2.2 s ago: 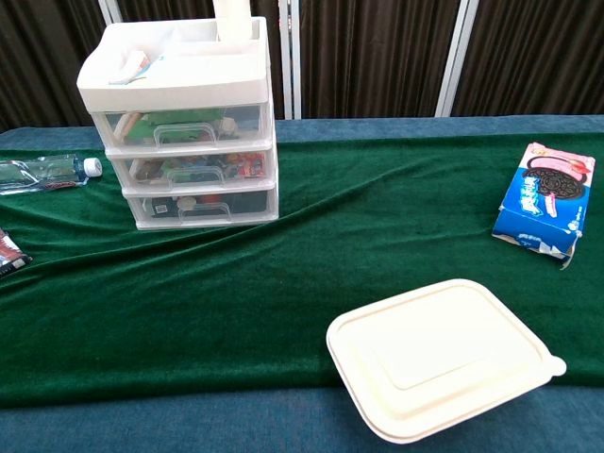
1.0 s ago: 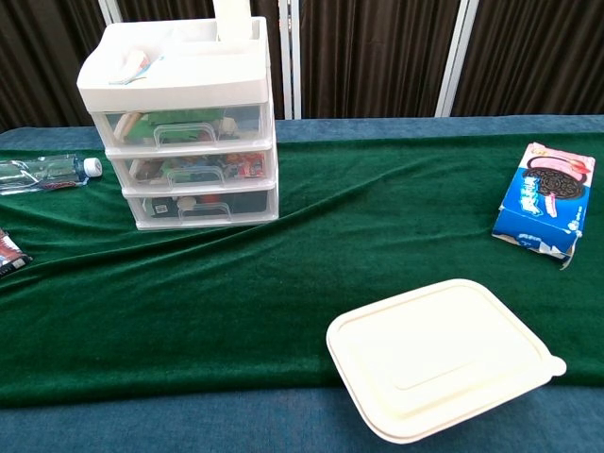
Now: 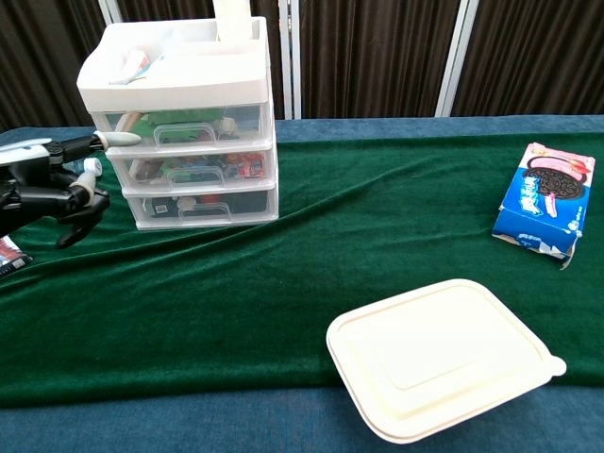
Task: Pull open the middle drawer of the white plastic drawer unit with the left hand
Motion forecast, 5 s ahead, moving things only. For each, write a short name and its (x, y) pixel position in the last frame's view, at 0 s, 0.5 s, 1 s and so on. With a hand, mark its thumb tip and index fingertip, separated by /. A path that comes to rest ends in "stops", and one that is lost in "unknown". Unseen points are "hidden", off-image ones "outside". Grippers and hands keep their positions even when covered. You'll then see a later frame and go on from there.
left robot hand: (90, 173)/(141, 140) (142, 166)/(177, 138) (157, 162)/(189, 135) (171, 165)/(201, 139) (179, 163)/(209, 138) (182, 163)/(212, 138) (186, 164)/(219, 139) (187, 167)/(222, 140) (181, 168)/(216, 141) (177, 166)/(210, 139) (183, 165)/(214, 139)

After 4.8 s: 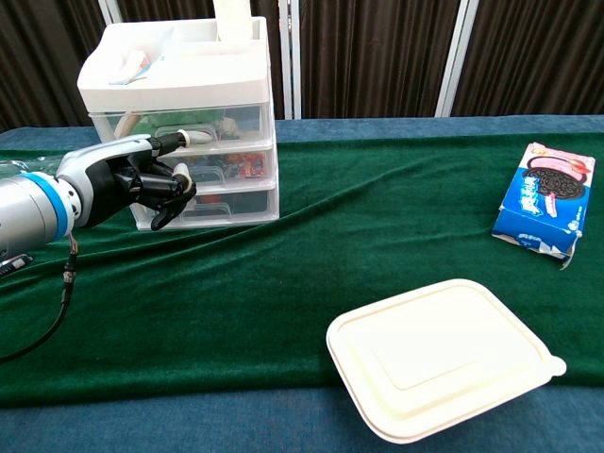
clear plastic drawer with green packet: (187, 123) (188, 123) (192, 124) (192, 128) (192, 132) (195, 136) (192, 140) stops
left robot hand: (180, 164)/(212, 138) (186, 165)/(215, 140) (192, 167)/(220, 140) (192, 173)/(223, 145) (192, 181)/(225, 151) (194, 188)/(229, 156) (183, 193)/(223, 164) (156, 209)/(209, 204) (114, 186)/(170, 204) (81, 99)/(143, 106) (90, 90)/(140, 34)

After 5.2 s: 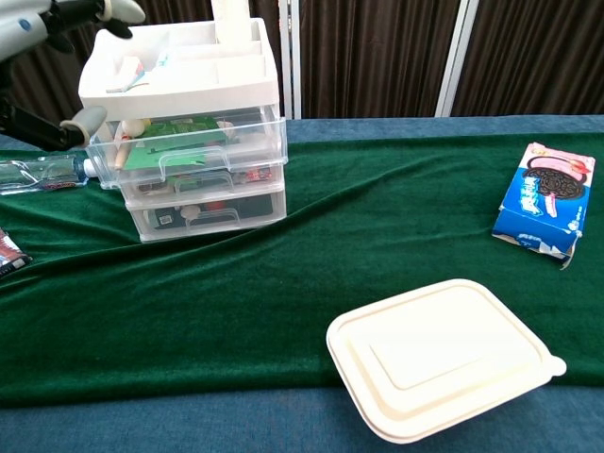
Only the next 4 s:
clear plastic drawer with green packet: (191, 141) (191, 141) (192, 140) (195, 142) (191, 149) (190, 157) (189, 168) stops
left robot hand: (104, 110)/(144, 18) (144, 147)/(177, 75) (155, 165)/(185, 107) (162, 168)/(191, 127) (162, 172)/(190, 140) (164, 177)/(190, 153) (164, 182)/(187, 170) (162, 173)/(188, 157) (153, 168)/(187, 97)

